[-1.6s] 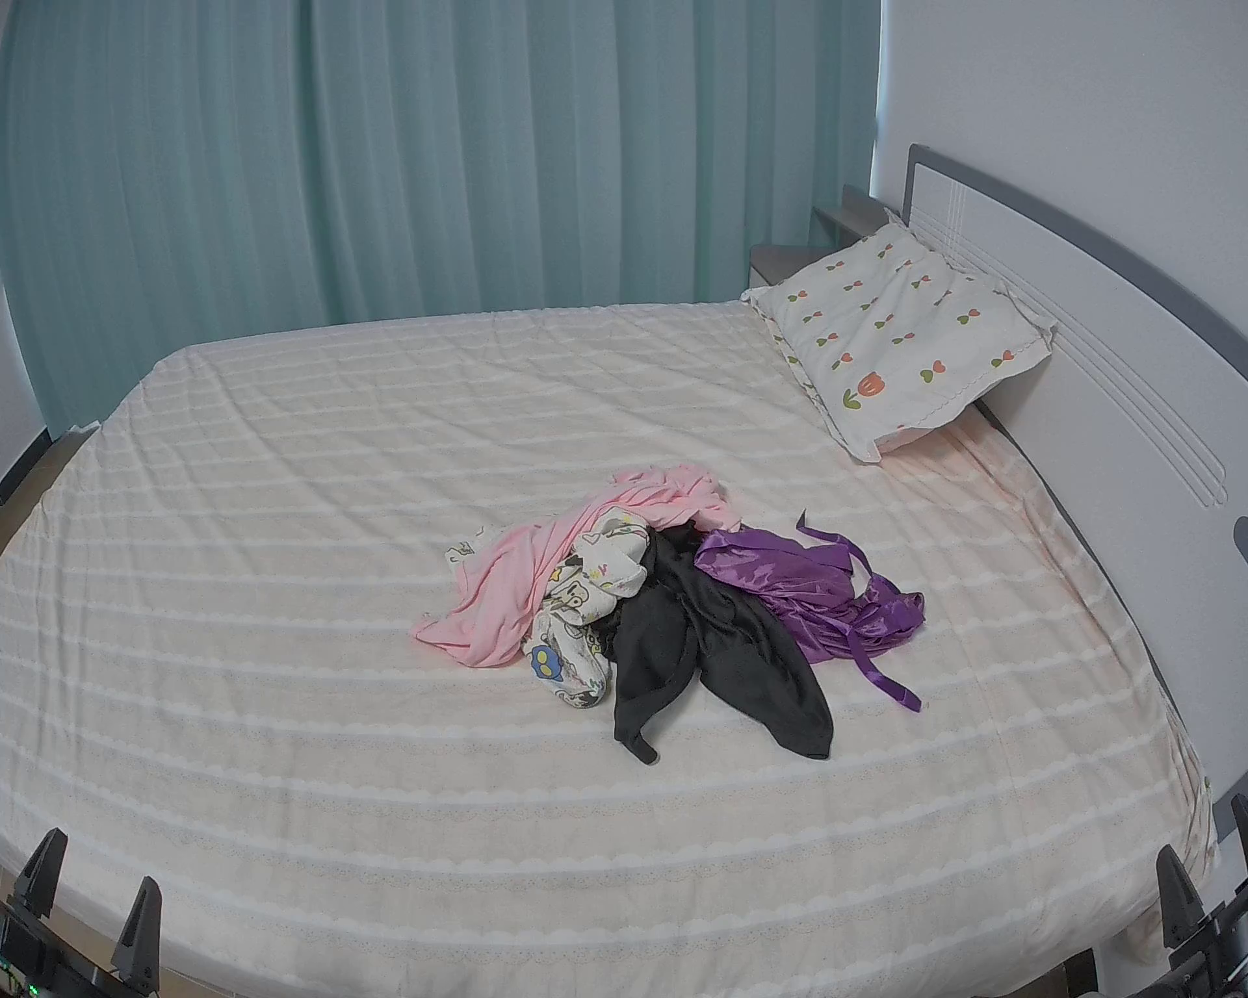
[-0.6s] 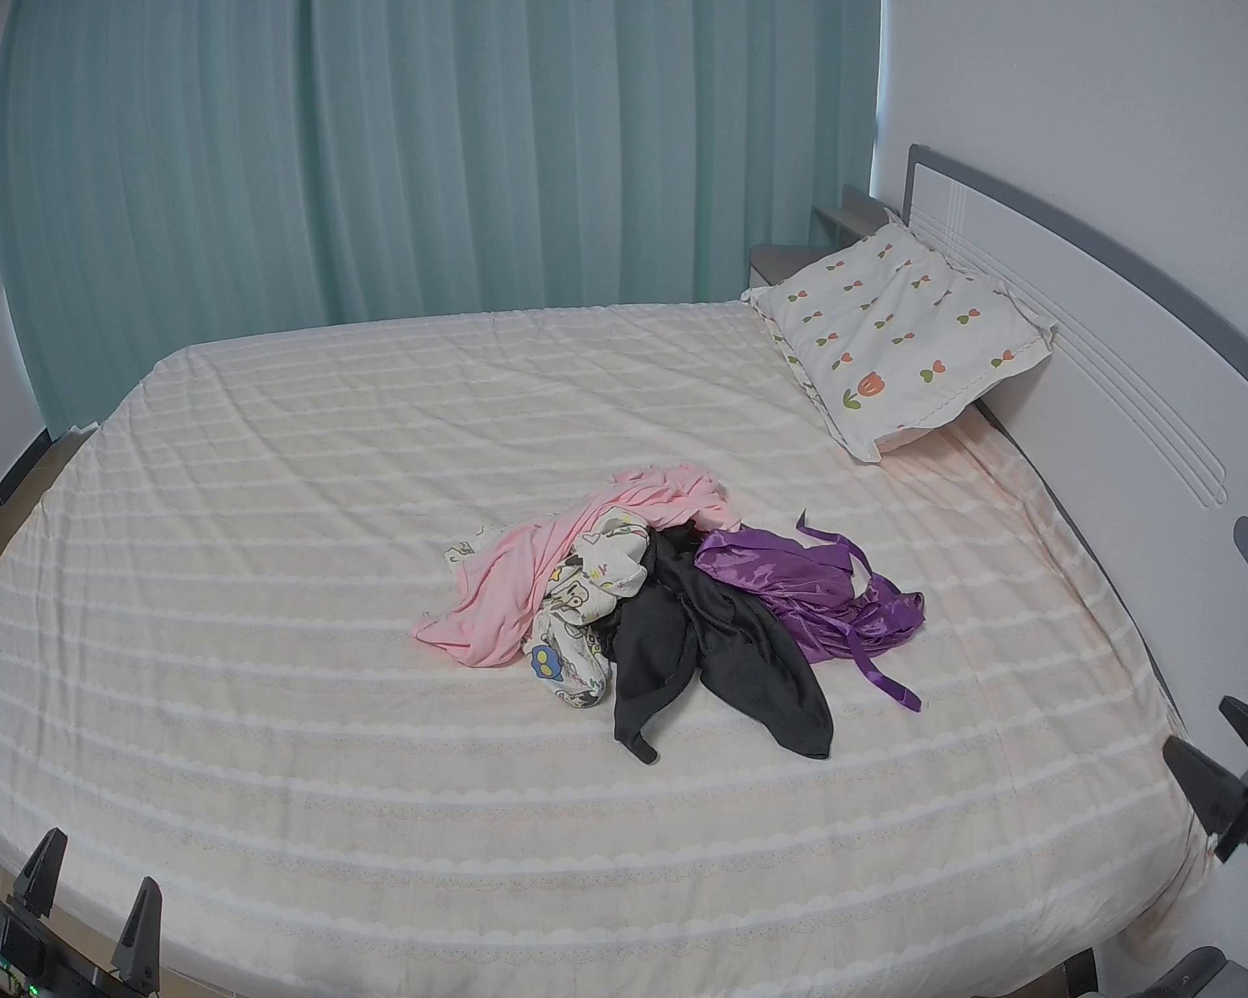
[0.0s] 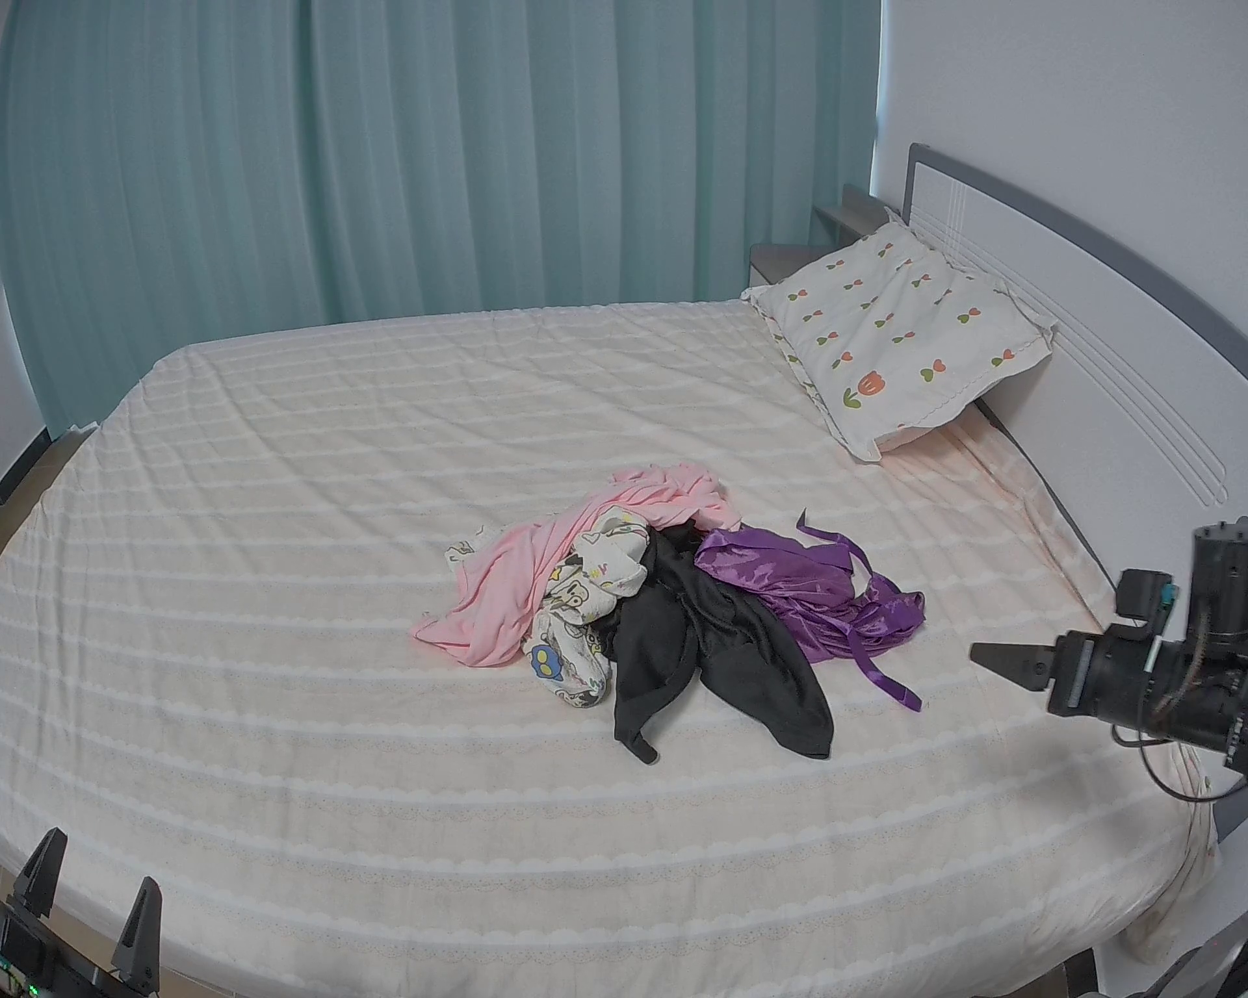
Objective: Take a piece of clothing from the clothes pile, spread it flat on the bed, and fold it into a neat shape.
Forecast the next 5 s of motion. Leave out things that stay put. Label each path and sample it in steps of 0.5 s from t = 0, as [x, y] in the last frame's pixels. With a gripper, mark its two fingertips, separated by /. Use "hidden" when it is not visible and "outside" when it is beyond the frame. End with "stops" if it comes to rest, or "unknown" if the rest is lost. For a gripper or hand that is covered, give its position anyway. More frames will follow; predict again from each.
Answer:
black T-shirt: [706, 641] [706, 641] [706, 641] [706, 641] [700, 639] [702, 647] [720, 671] stops
robot's left gripper: [61, 832]/[149, 879] [61, 833]/[149, 879] [61, 833]/[149, 879] [61, 833]/[149, 879] [61, 832]/[149, 879] [46, 819]/[128, 864] [49, 728]/[131, 808] [266, 724]/[357, 775] [454, 730]/[557, 743] [576, 710]/[667, 703] [588, 725]/[662, 717]
robot's right gripper: [978, 646]/[1045, 652] [810, 669]/[881, 688] [776, 697]/[847, 716] [757, 699]/[826, 716] [775, 712]/[779, 713] [807, 735]/[811, 736] [842, 727]/[844, 728] [852, 752]/[854, 754] [855, 757]/[857, 759] stops

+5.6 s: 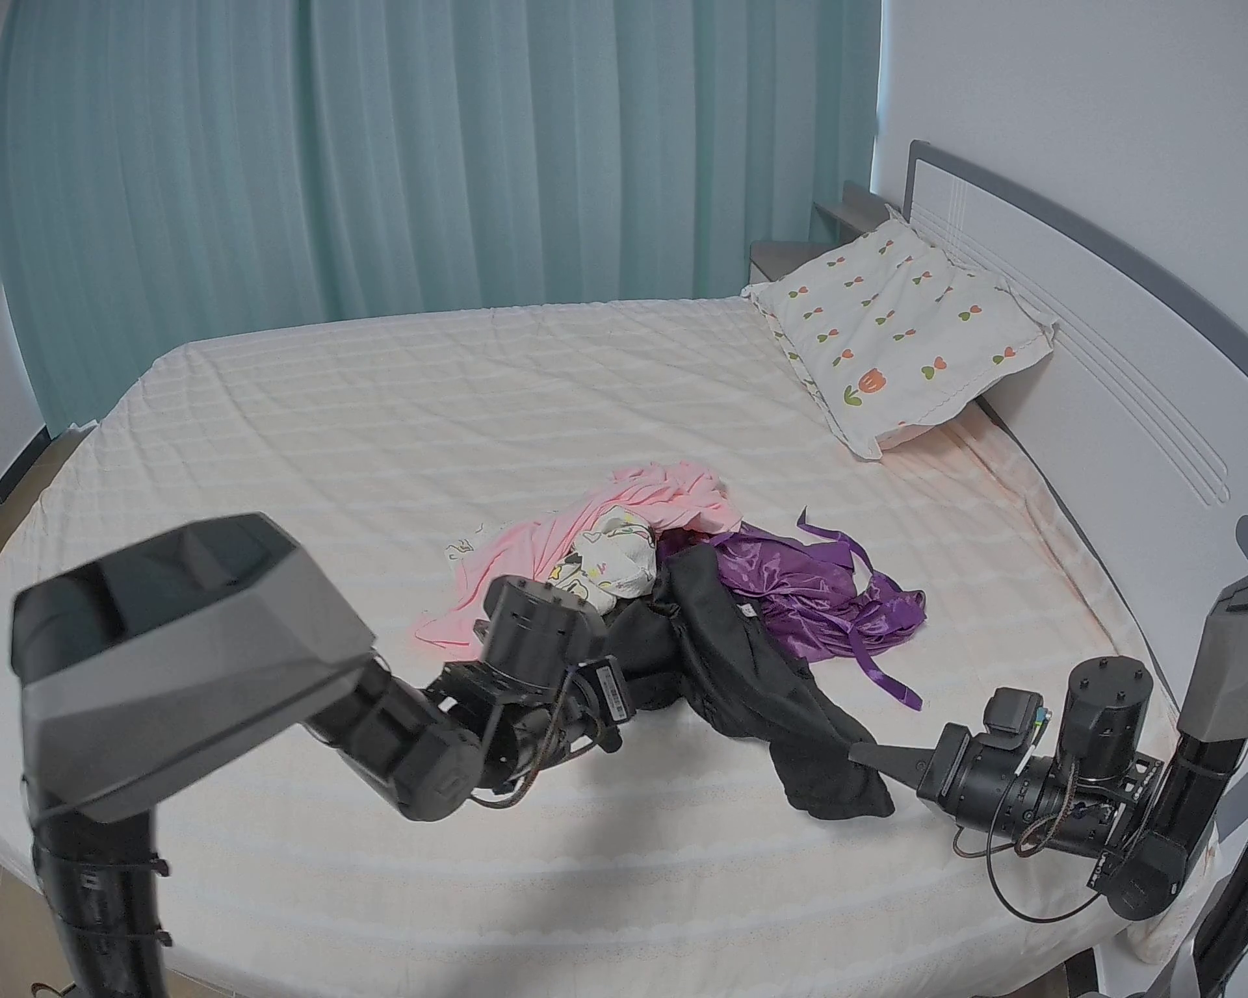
black T-shirt: [721, 680] [680, 679] [643, 696] [639, 706] [643, 703] [640, 702] [641, 705] [638, 712] [638, 725] [642, 741] [645, 745]
robot's left gripper: [593, 692]/[600, 690] [486, 538]/[493, 533] [412, 587]/[418, 582] [407, 631]/[412, 626] [408, 651]/[414, 646] [406, 647]/[412, 642] [399, 638]/[404, 633] [388, 628]/[394, 623] [389, 635]/[394, 630] [401, 650]/[406, 645] [396, 650]/[402, 646]
robot's right gripper: [856, 750]/[858, 752] [917, 466]/[917, 469] [879, 566]/[879, 569] [852, 619]/[854, 621] [845, 629]/[846, 631] [838, 637]/[840, 640] [835, 637]/[837, 639] [830, 634]/[831, 636] [817, 645]/[818, 646] [815, 641]/[817, 643] [829, 630]/[830, 632]

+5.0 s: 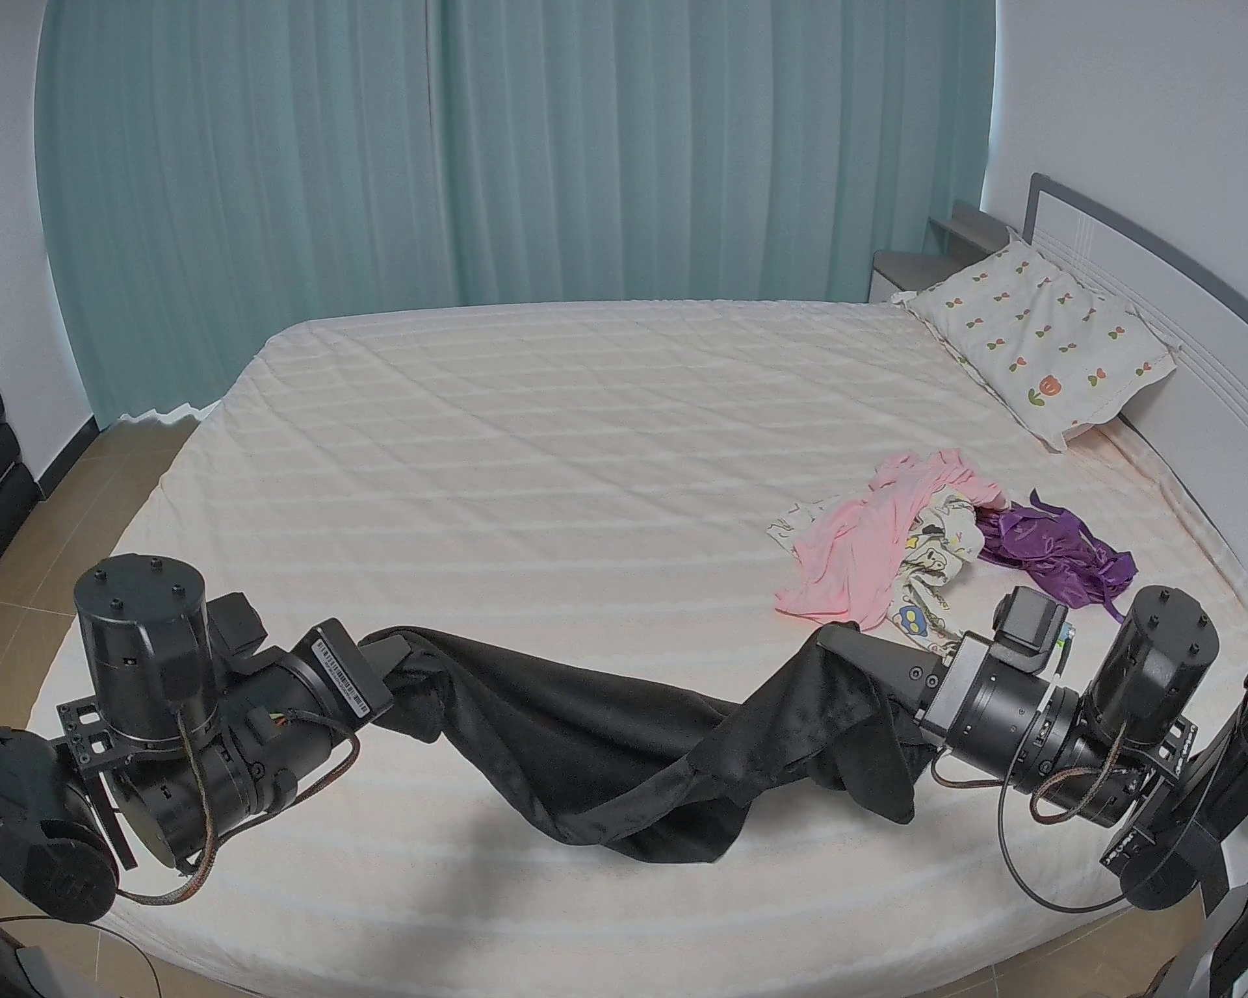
black T-shirt: [645, 745] [645, 740] [642, 733] [651, 721] [689, 642] [706, 595] [691, 614] [674, 659] [655, 727] [653, 772] [653, 784]
robot's left gripper: [396, 650]/[402, 646] [396, 652]/[402, 647] [399, 662]/[405, 658] [358, 621]/[363, 615] [267, 509]/[271, 501] [319, 473]/[324, 465] [372, 470]/[377, 463] [380, 517]/[385, 512] [401, 565]/[405, 560] [365, 608]/[412, 540] [352, 622]/[397, 555]
robot's right gripper: [829, 630]/[830, 632] [836, 643]/[837, 645] [866, 638]/[866, 639] [952, 609]/[949, 610] [1125, 269]/[1120, 275] [979, 146]/[979, 151] [895, 251]/[896, 255] [848, 285]/[849, 289] [807, 390]/[811, 395] [790, 440]/[838, 487] [818, 511]/[867, 559]

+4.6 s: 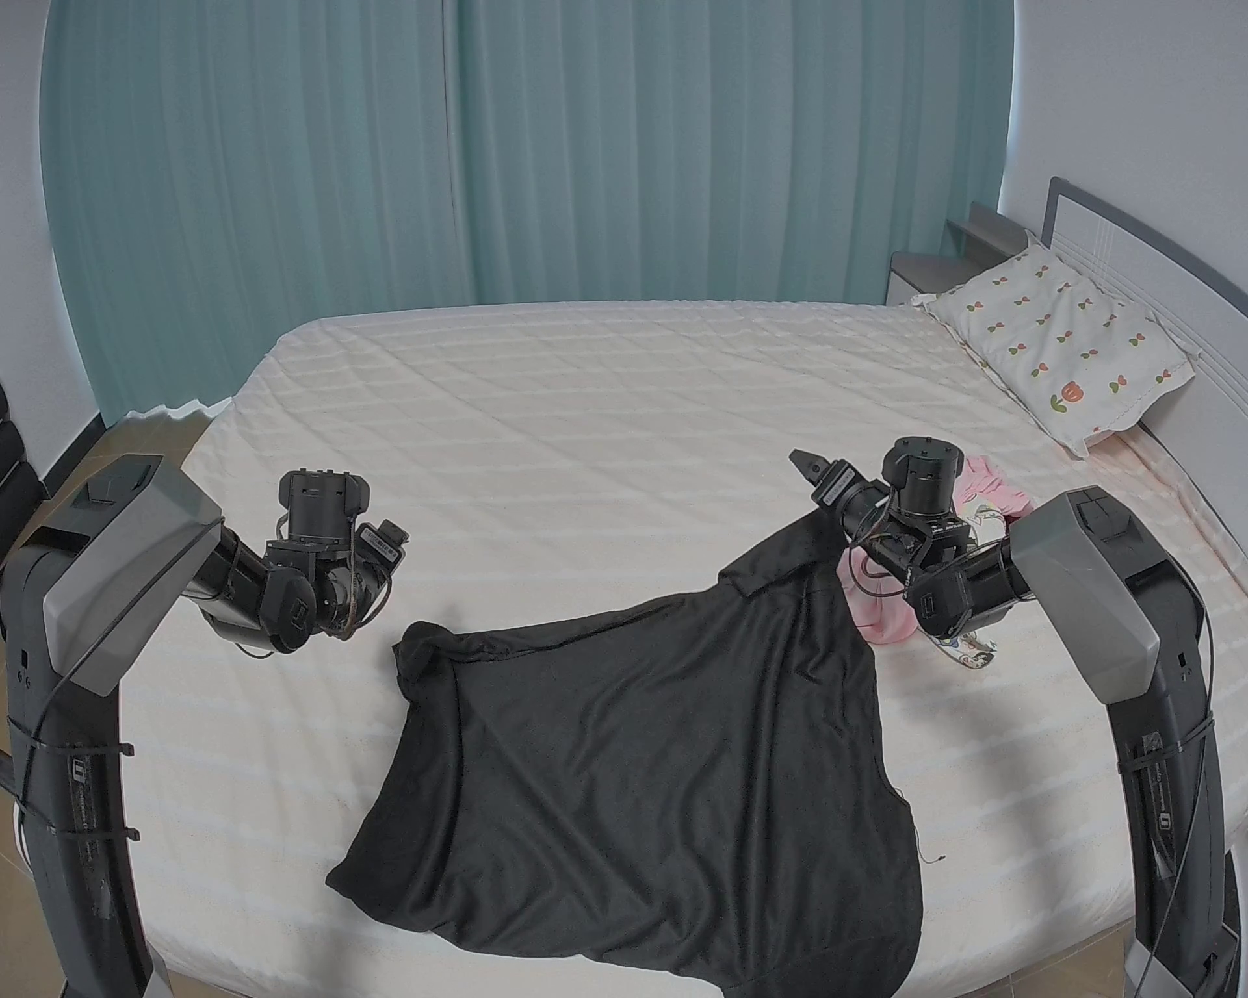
black T-shirt: [653, 780] [653, 786] [653, 782] [653, 749] [653, 736] [646, 737] [636, 743] [632, 747] [642, 756] stops
robot's left gripper: [359, 608]/[404, 540] [351, 631]/[398, 564] [342, 719]/[394, 648] [344, 809]/[400, 743] [334, 828]/[396, 775] [342, 828]/[385, 806] [323, 883]/[327, 882] [317, 890]/[322, 889] [317, 905]/[322, 904] [306, 926]/[342, 921] [291, 876]/[372, 847]
robot's right gripper: [798, 456]/[847, 502] [819, 527]/[869, 575] [849, 629]/[901, 677] [875, 691]/[922, 742] [870, 713]/[917, 763] [867, 737]/[917, 782] [860, 828]/[920, 843] [835, 852]/[898, 852] [904, 854]/[908, 854] [922, 855]/[938, 853] [903, 798]/[963, 809]

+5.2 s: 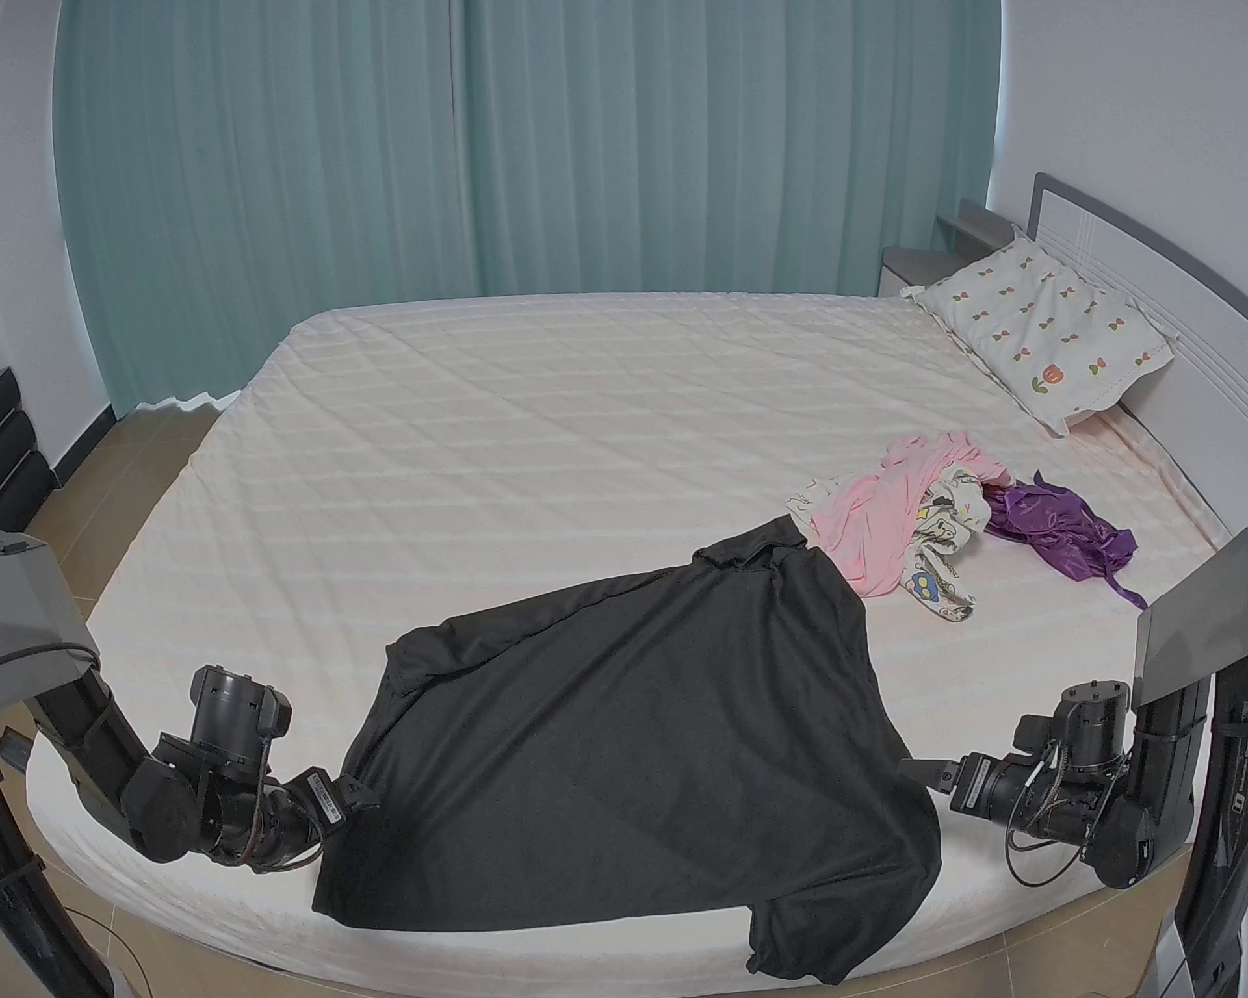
black T-shirt: [643, 760] [643, 796] [643, 811] [643, 811] [632, 791] [630, 795] [630, 795] [630, 783] [629, 757] [628, 738] [627, 719]
robot's left gripper: [299, 846]/[373, 803] [303, 824]/[372, 773] [339, 749]/[399, 687] [390, 702]/[398, 696] [365, 618]/[368, 615] [334, 639]/[380, 591] [329, 695]/[378, 635] [317, 759]/[367, 696] [301, 820]/[354, 759] [295, 859]/[357, 813] [297, 863]/[360, 816]

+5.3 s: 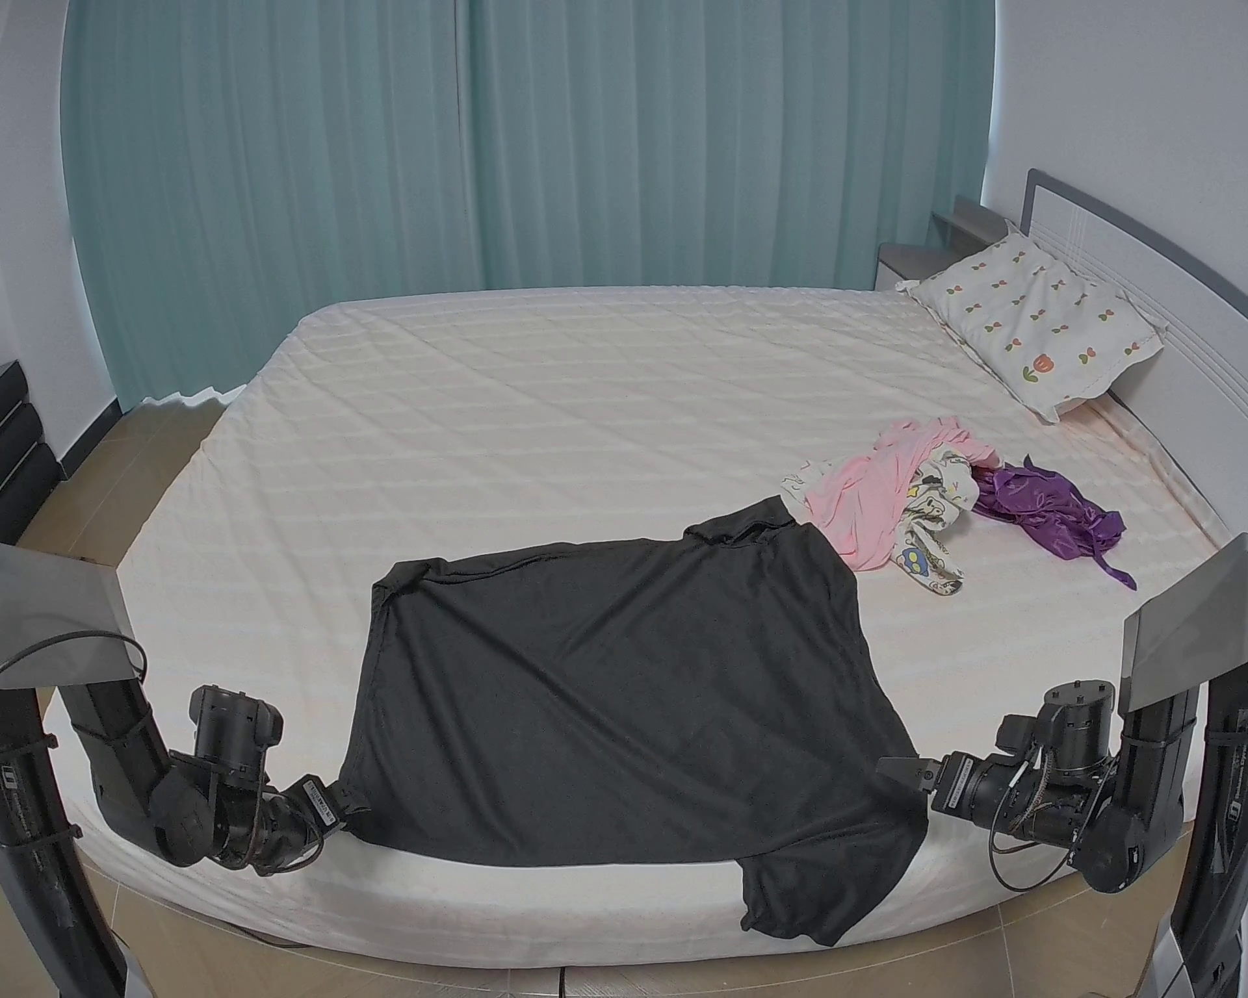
black T-shirt: [626, 708] [626, 704] [626, 705] [626, 706] [627, 707] [630, 713] [634, 719] [635, 721] [634, 741] [636, 774] [641, 806]
robot's left gripper: [299, 850]/[364, 805] [323, 824]/[380, 791] [337, 837]/[341, 835] [328, 839]/[331, 836] [328, 837]/[332, 835] [328, 840]/[332, 837] [322, 856]/[326, 854] [295, 884]/[369, 853] [295, 839]/[363, 795] [290, 828]/[355, 782] [289, 826]/[350, 776]
robot's right gripper: [882, 762]/[938, 783] [882, 760]/[938, 781] [871, 796]/[930, 811] [851, 852]/[916, 850] [832, 858]/[899, 849] [879, 865]/[883, 864] [919, 860]/[923, 860] [892, 861]/[951, 852] [892, 782]/[944, 806] stops

